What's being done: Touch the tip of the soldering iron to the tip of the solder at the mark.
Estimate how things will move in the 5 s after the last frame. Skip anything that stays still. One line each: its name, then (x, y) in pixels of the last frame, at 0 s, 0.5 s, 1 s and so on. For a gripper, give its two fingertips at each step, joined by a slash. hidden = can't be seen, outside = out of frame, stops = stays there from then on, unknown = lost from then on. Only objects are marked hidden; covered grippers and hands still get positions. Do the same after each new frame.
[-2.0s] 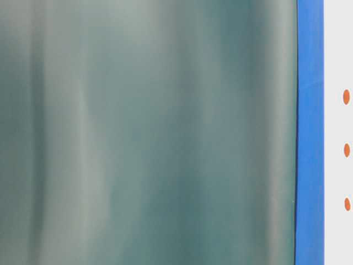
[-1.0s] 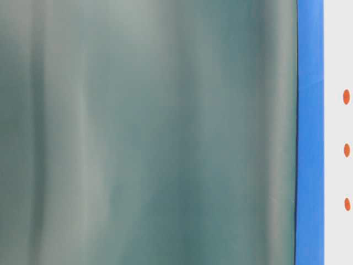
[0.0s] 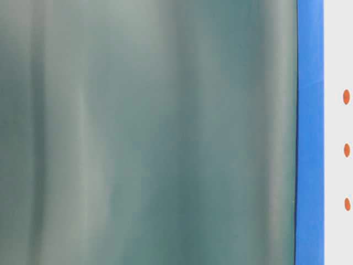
red soldering iron: hidden hidden hidden hidden (348, 7) (324, 40) (301, 63) (294, 66) (293, 69) (292, 73) (294, 78)
yellow solder wire: hidden hidden hidden hidden hidden (311, 237) (303, 234) (301, 233) (331, 238) (349, 236) (350, 236)
robot's left gripper: outside outside outside outside outside outside (271, 251)/(272, 252) (271, 250)/(272, 251) (304, 257)/(306, 257) (316, 250)/(319, 250) (319, 251)/(322, 252)
robot's right gripper: outside outside outside outside outside (311, 22)/(309, 24) (283, 53)/(282, 52) (284, 53)/(282, 53) (280, 62)/(279, 62) (281, 62)/(280, 62) (282, 72)/(280, 72)

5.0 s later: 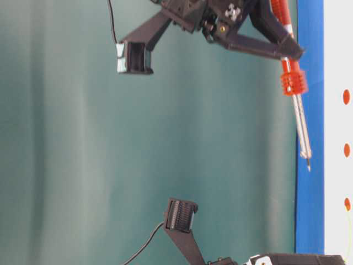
red soldering iron: (293, 77) (316, 106) (322, 109) (323, 112) (322, 111) (322, 111) (322, 111) (322, 111) (322, 111) (322, 111) (308, 98)
yellow solder wire: (350, 236) (350, 236) (350, 236) (350, 236) (351, 234) (351, 235) (351, 235) (351, 235) (335, 240) (316, 247) (308, 249)
robot's left gripper: (319, 251)/(321, 251) (319, 251)/(321, 251) (319, 250)/(321, 251) (319, 251)/(322, 251) (320, 247)/(323, 248) (321, 249)/(323, 249) (321, 249)/(323, 249) (321, 249)/(324, 249) (320, 250)/(322, 250) outside outside
robot's right gripper: (282, 71)/(280, 70) (302, 102)/(299, 101) (308, 106)/(305, 105) (309, 108)/(306, 107) (308, 108)/(306, 107) (309, 108)/(306, 107) (309, 108)/(306, 106) (309, 108)/(306, 107) (308, 108)/(306, 107) (308, 108)/(306, 107) (299, 98)/(297, 97)

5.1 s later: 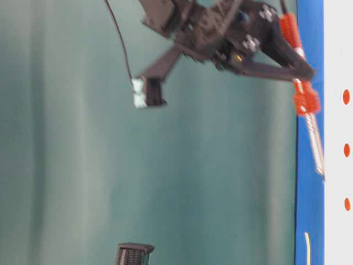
red soldering iron: (304, 94) (291, 58) (287, 56) (290, 54) (293, 54) (296, 53) (314, 61) (325, 66) stops
yellow solder wire: (308, 248) (308, 248) (309, 239) (320, 219) (326, 217) (331, 215) stops
robot's left gripper: outside outside (278, 264)/outside (300, 205)/(302, 205) (316, 194)/(319, 194) stops
robot's right gripper: (291, 89)/(289, 88) (276, 35)/(275, 36) (274, 36)/(272, 36) (275, 34)/(274, 35) (279, 32)/(277, 32) (279, 32)/(277, 32) (300, 43)/(298, 43) (312, 54)/(309, 54) stops

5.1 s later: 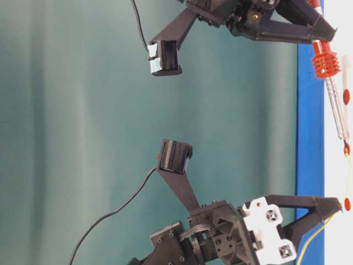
red soldering iron: (327, 66) (327, 66) (327, 66) (320, 62) (298, 45) (293, 33) (297, 33) (305, 33) (312, 33) (327, 33) (335, 37)
yellow solder wire: (333, 215) (325, 215) (316, 217) (304, 224) (302, 222) (299, 216) (286, 186) (300, 183) (314, 180) (320, 179) (320, 179)
robot's left gripper: (316, 196)/(318, 195) (316, 196)/(318, 195) (292, 200)/(294, 200) (278, 221)/(279, 221) (277, 219)/(278, 220) (273, 216)/(275, 216) (279, 151)/(281, 151) (310, 137)/(312, 136) (320, 140)/(322, 138) (322, 143)/(324, 141) (319, 141)/(321, 139)
robot's right gripper: (312, 54)/(309, 54) (312, 54)/(309, 54) (312, 54)/(309, 54) (312, 54)/(309, 54) (282, 10)/(280, 11) outside outside outside outside outside/(314, 0) outside

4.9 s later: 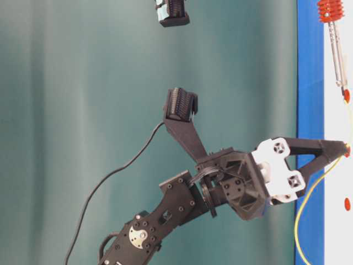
red soldering iron: (335, 37) (335, 38) (333, 38) (333, 38) (333, 38) (333, 38) (333, 38) (333, 38) (329, 37) (308, 32) (282, 23)
yellow solder wire: (320, 179) (320, 180) (320, 181) (319, 179) (319, 179) (315, 181) (304, 186) (293, 190) (286, 201) (289, 203) (294, 207)
robot's left gripper: (320, 142)/(323, 141) (320, 143)/(322, 142) (320, 144)/(323, 143) (319, 143)/(322, 141) (319, 143)/(322, 141) (319, 143)/(321, 141) (319, 143)/(322, 141) (308, 144)/(311, 143) (269, 184)/(271, 184) (272, 187)/(274, 187) (275, 193)/(276, 193)
robot's right gripper: outside outside outside/(314, 0) outside/(314, 0) outside/(314, 0) outside outside/(314, 0) outside/(314, 0) (316, 0)/(314, 0) outside outside

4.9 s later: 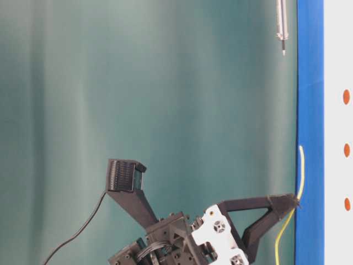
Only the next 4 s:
robot's left gripper: (274, 193)/(276, 193) (303, 221)/(305, 222) outside outside outside outside outside outside outside

